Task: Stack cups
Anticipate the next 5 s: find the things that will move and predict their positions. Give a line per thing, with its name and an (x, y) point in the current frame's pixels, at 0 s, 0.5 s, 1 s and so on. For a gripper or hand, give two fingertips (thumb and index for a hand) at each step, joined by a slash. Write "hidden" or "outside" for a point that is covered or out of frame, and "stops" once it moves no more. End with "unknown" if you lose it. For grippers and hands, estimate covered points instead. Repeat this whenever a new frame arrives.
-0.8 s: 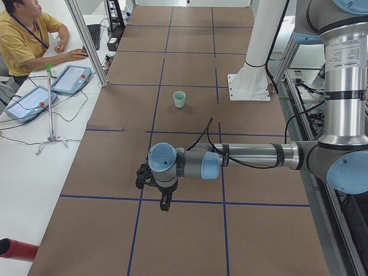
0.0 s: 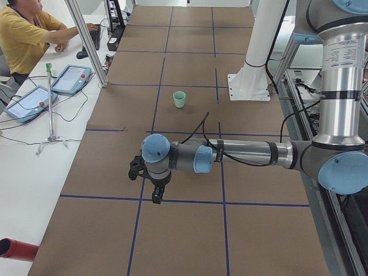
light green cup: hidden (179, 158) (179, 158) (179, 158) (179, 158) (177, 143) (175, 121) (173, 97) (175, 91) (177, 90) (178, 90)
robot gripper: (156, 204)/(158, 199) (159, 182)/(160, 176) (165, 173)/(167, 165) (171, 171)/(173, 163) (176, 168)/(176, 161) (176, 150)/(176, 145) (175, 126)/(176, 121) (175, 100)/(176, 96) (177, 93)/(178, 89) stops
human hand on the right: (93, 25)/(98, 28) (84, 43)/(90, 45) (81, 49)/(87, 51) (81, 49)/(87, 51) (81, 49)/(87, 51) (81, 49)/(87, 51) (81, 49)/(87, 51) (81, 49)/(87, 51) (80, 49)/(86, 51) (80, 49)/(86, 51) (78, 49)/(83, 51)

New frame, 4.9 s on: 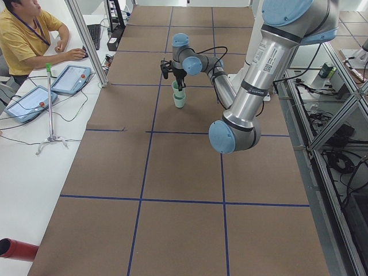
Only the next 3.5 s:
light green cup: (178, 89) (179, 93) (179, 97) stops
robot gripper: (181, 91)/(181, 87) (178, 100)/(178, 96) (175, 110)/(175, 104) (169, 151)/(170, 146) (163, 201)/(164, 196) (168, 219)/(169, 214) stops
human hand on the right: (80, 49)/(86, 51) (72, 48)/(77, 51) (63, 46)/(69, 51) stops

